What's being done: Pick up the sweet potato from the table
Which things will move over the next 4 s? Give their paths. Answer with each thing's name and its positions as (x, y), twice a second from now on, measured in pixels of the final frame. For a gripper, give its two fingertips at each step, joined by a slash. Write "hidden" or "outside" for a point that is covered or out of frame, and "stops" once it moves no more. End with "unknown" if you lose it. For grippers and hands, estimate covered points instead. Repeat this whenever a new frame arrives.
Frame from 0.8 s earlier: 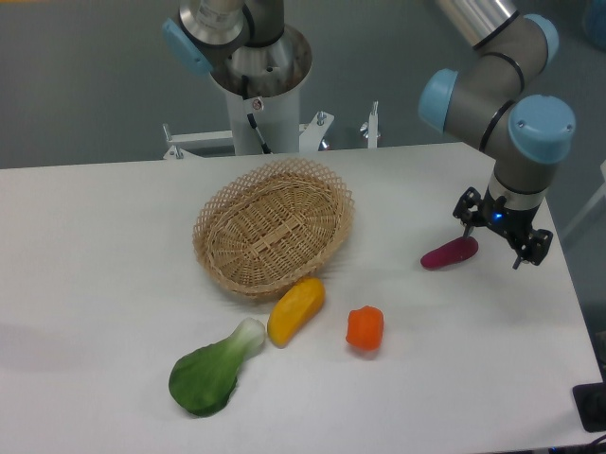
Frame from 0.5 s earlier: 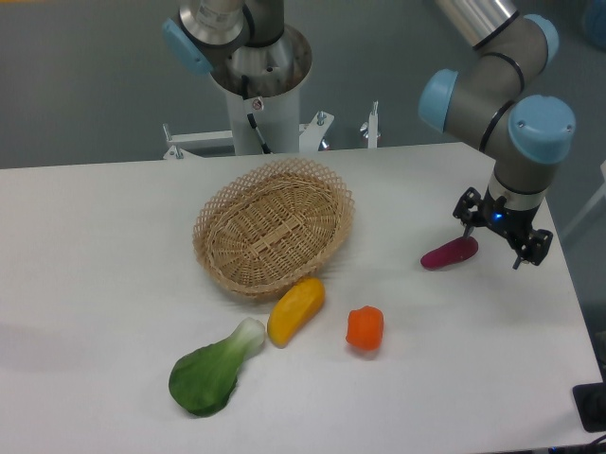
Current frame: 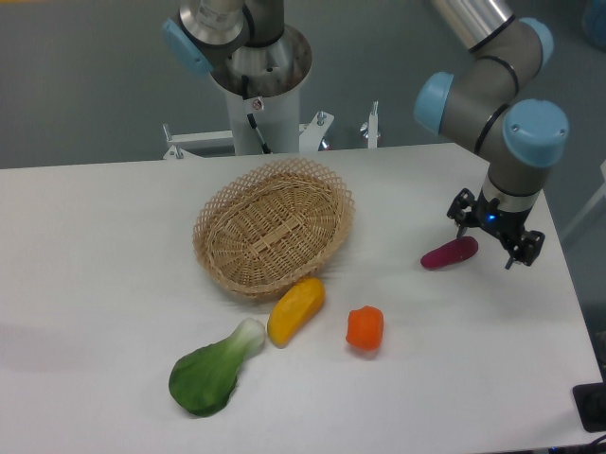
purple sweet potato: (450, 253) (450, 253) (450, 253) (449, 253) (449, 253) (468, 253) (490, 253) (506, 254) (514, 254)
gripper: (507, 262)/(463, 234) (493, 262)/(454, 232) (474, 264)/(439, 232) (458, 267)/(427, 238) (451, 261)/(435, 248) (472, 260)/(456, 248) (504, 259)/(486, 248) (520, 256)/(500, 246) (522, 260)/(502, 249)

